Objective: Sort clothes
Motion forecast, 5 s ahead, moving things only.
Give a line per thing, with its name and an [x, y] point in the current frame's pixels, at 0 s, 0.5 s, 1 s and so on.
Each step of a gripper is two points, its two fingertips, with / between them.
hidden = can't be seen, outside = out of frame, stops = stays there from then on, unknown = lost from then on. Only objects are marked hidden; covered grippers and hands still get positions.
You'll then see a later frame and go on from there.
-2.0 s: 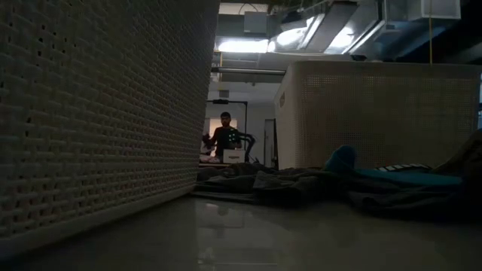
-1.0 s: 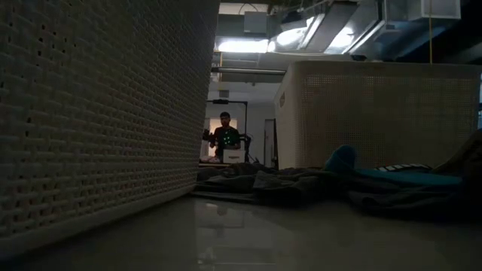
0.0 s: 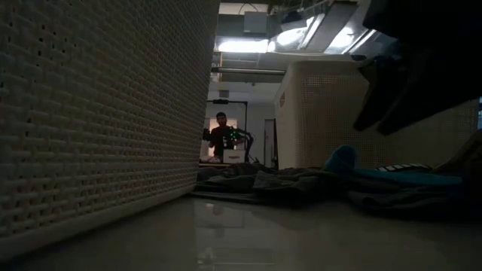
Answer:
right gripper: [356, 129]/[381, 133] [331, 160]/[354, 164] outside outside outside outside outside outside outside outside outside

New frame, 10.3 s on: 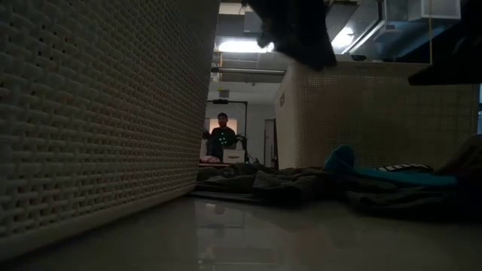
teal sock: [386, 170] [386, 170] [386, 170] [383, 170] [366, 168] [360, 167] [368, 175] [371, 182] [367, 183] [363, 184] [363, 184]
dark grey garment: [320, 188] [320, 188] [320, 188] [319, 188] [311, 186] [304, 168] [319, 126] [323, 85] [308, 51] [294, 17] [311, 43]
left gripper: [318, 70]/[333, 66] [301, 114]/[320, 112] [283, 175]/[301, 172] [286, 179]/[305, 176] [291, 177]/[300, 176] [301, 129]/[308, 127] [310, 43]/[317, 42] outside outside outside outside

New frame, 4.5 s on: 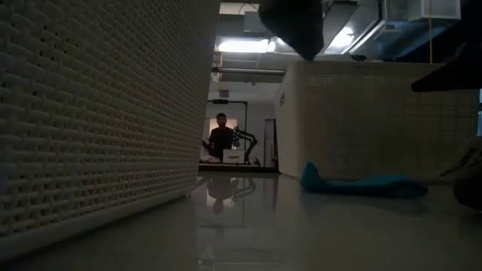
dark grey garment: [294, 17] [311, 43] [325, 64] hidden hidden hidden hidden hidden hidden hidden hidden
black garment: [468, 175] [468, 175] [468, 175] [468, 175] [468, 175] [468, 175] [468, 175] [468, 175] [466, 177] [465, 179] [458, 174]

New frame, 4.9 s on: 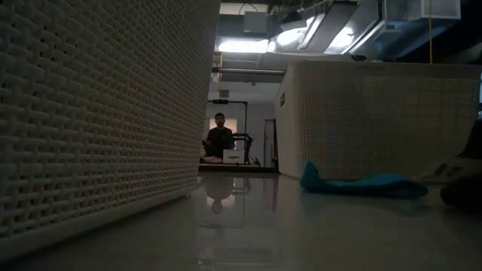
teal sock: [363, 184] [353, 182] [342, 179] [333, 177] stops
black garment: [463, 181] [438, 148] [412, 116] [393, 87] [400, 69] [406, 52] [410, 41] hidden hidden hidden hidden
red and black sock: hidden hidden hidden [438, 165] [438, 171] [438, 177] stops
right gripper: outside outside outside outside outside outside outside [366, 102]/[377, 102] [364, 107]/[383, 107] [367, 54]/[380, 46] [391, 74]/[410, 66]

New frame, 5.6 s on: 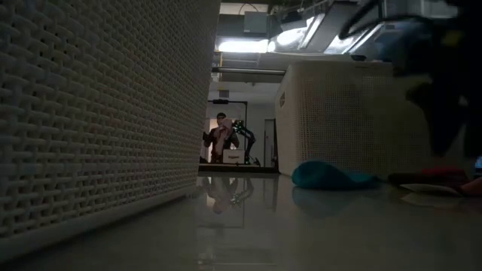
right gripper: [438, 156]/[471, 157] [442, 173]/[466, 174] [444, 183]/[463, 184] outside outside outside outside outside [350, 137]/[361, 142] [343, 157]/[355, 161] [336, 176]/[348, 179]

